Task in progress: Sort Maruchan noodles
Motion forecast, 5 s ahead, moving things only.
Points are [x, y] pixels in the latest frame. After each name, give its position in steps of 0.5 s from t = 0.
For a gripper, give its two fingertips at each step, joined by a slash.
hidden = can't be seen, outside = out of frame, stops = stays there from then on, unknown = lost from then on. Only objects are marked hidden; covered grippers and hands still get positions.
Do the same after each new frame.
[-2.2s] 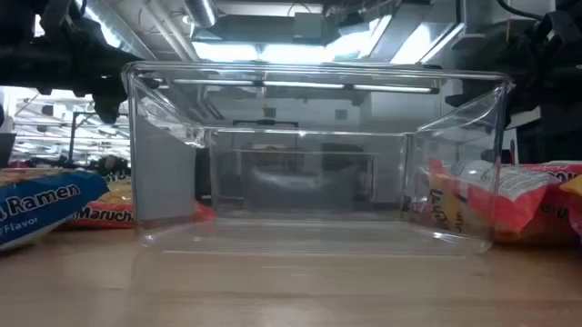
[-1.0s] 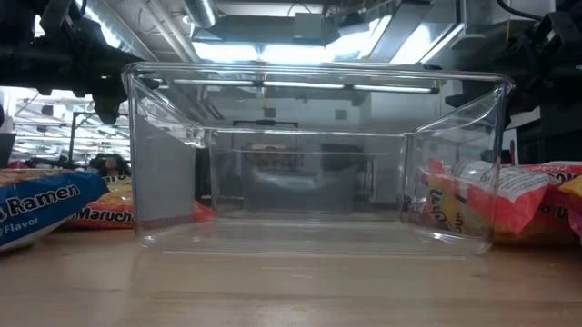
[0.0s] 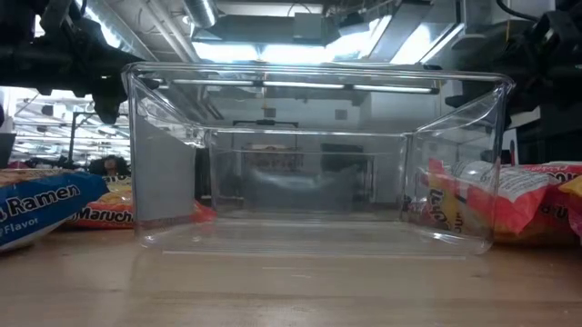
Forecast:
robot's left gripper: [160, 83]/[156, 69] [161, 65]/[159, 50] [169, 32]/[167, 10] [179, 83]/[189, 65] [158, 136]/[178, 125] [143, 165]/[164, 157] [128, 200]/[153, 188] [131, 213]/[155, 196] [151, 205]/[174, 184] [160, 200]/[184, 173] [166, 195]/[187, 167]
robot's right gripper: [459, 67]/[448, 94] [448, 73]/[445, 99] [447, 54]/[448, 74] [425, 55]/[432, 72] [413, 107]/[428, 110] [421, 119]/[438, 124] stops

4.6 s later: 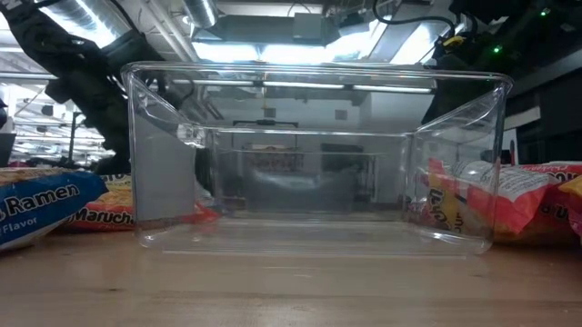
blue ramen packet: [173, 198] [176, 198] [177, 199] [178, 199] [183, 200] stops
robot's left gripper: [164, 197]/[187, 170] [166, 195]/[187, 168] [161, 204]/[182, 178] [162, 213]/[182, 190] [163, 211]/[178, 195] [163, 209]/[180, 192] [167, 204]/[184, 185] [178, 183]/[190, 168] [177, 188]/[189, 170] [167, 201]/[184, 180] [169, 208]/[189, 186]

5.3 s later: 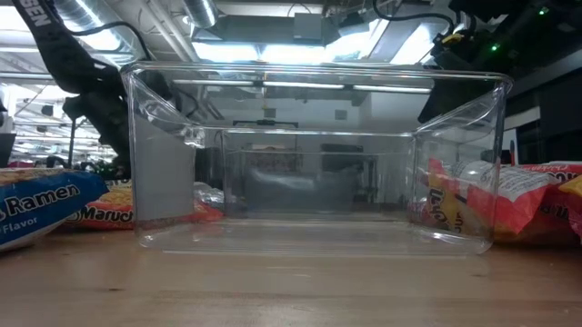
blue ramen packet: [185, 197] [185, 199] [185, 199] [189, 184] [199, 156] [212, 122] [236, 100] [269, 105] [284, 130] [287, 150] [285, 161]
robot's left gripper: [173, 206]/[191, 185] [174, 211]/[185, 199] [181, 195]/[182, 194] [187, 170]/[187, 170] [192, 143]/[192, 143] [203, 108]/[203, 108] [231, 78]/[231, 78] [265, 88]/[265, 88] [281, 112]/[281, 112] [278, 136]/[278, 136] [279, 138]/[279, 138]
robot's right gripper: [418, 116]/[434, 123] [418, 116]/[433, 123] [418, 116]/[434, 123] [418, 116]/[434, 123] [418, 116]/[434, 123] [413, 112]/[432, 116] [395, 116]/[415, 119] [397, 125]/[417, 124] stops

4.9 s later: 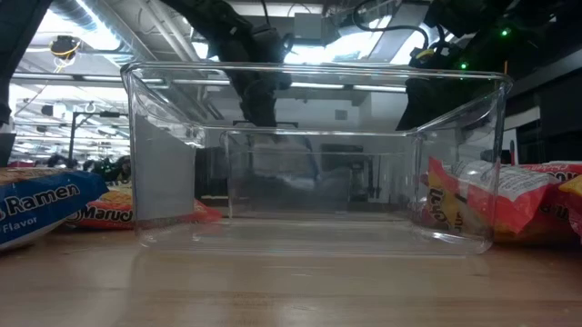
blue ramen packet: [286, 159] [281, 167] [281, 170] [279, 177] [278, 181] [278, 182] [279, 184] stops
robot's left gripper: [278, 139]/[278, 139] [272, 141]/[272, 141] [276, 138]/[276, 138] [276, 138]/[276, 137] [281, 142]/[281, 142] [270, 157]/[270, 157] [270, 160]/[270, 160] [268, 177]/[268, 177] [268, 177]/[268, 177] [268, 106]/[269, 105] [252, 22]/[253, 13]
robot's right gripper: [396, 126]/[415, 127] [395, 127]/[414, 128] [395, 127]/[414, 128] [395, 127]/[412, 130] [398, 130]/[415, 132] [398, 130]/[415, 132] [398, 130]/[415, 132] [398, 131]/[415, 133] [399, 131]/[415, 133] [410, 141]/[424, 140] [466, 150]/[488, 149]

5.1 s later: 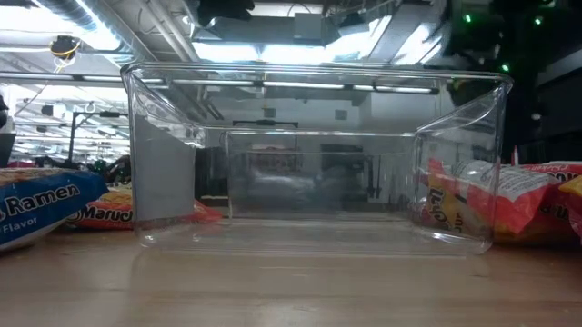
dark red Maruchan packet: hidden hidden hidden hidden hidden hidden hidden [442, 193] [433, 134] [420, 78] [405, 43]
robot's left gripper: [252, 18]/[254, 9] [255, 13]/[257, 3] [256, 19]/[258, 10] [256, 19]/[258, 10] [255, 19]/[257, 10] [253, 22]/[255, 13] [253, 22]/[255, 14] [253, 22]/[255, 13] [257, 22]/[258, 14] [304, 45]/[304, 34] [333, 59]/[333, 44]
robot's right gripper: [478, 160]/[503, 158] [469, 176]/[496, 184] [449, 128]/[470, 148] [476, 107]/[472, 112] [513, 169]/[493, 150] [499, 188]/[481, 163] [487, 197]/[481, 174] [480, 189]/[480, 188] [452, 126]/[452, 126] [431, 38]/[431, 38] [419, 5]/[419, 5]

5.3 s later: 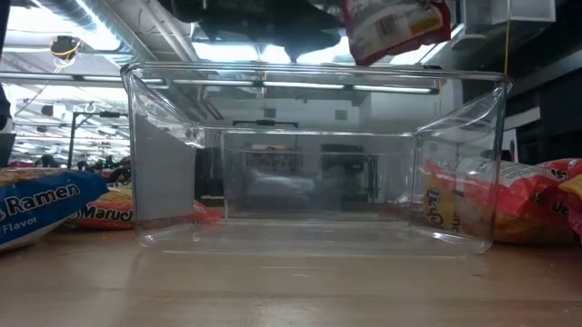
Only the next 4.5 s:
dark red Maruchan packet: [397, 23] [392, 17] [390, 14] [385, 11] [378, 11] [374, 16] [370, 21] [354, 88] [335, 182] [335, 182]
robot's left gripper: [340, 38]/[339, 22] [342, 28]/[337, 10] [351, 23]/[346, 4] [358, 8]/outside [362, 1]/outside [361, 3]/outside [361, 6]/outside [347, 32]/[345, 20] [329, 64]/[327, 58] [326, 67]/[323, 55]
robot's right gripper: outside outside outside outside outside outside outside outside outside [467, 36]/[465, 47]

